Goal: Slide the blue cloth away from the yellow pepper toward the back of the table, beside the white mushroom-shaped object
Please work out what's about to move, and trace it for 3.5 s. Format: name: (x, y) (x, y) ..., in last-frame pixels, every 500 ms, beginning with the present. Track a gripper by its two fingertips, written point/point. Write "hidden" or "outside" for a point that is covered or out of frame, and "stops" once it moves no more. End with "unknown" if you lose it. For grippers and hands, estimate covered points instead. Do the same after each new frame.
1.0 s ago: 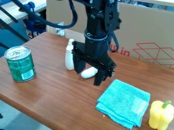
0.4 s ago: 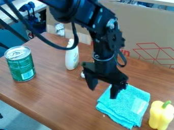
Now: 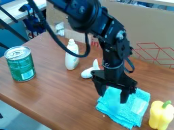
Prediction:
blue cloth: (124, 103) (124, 103) (124, 103) (124, 102) (125, 100) (125, 96) (124, 82) (127, 78)
black robot gripper: (102, 96)/(123, 103) (104, 101)/(124, 109) (100, 104)/(121, 115) (102, 103)/(123, 113) (105, 101)/(124, 111) (107, 96)/(125, 105) (110, 78)/(127, 83) (116, 72)/(134, 77)

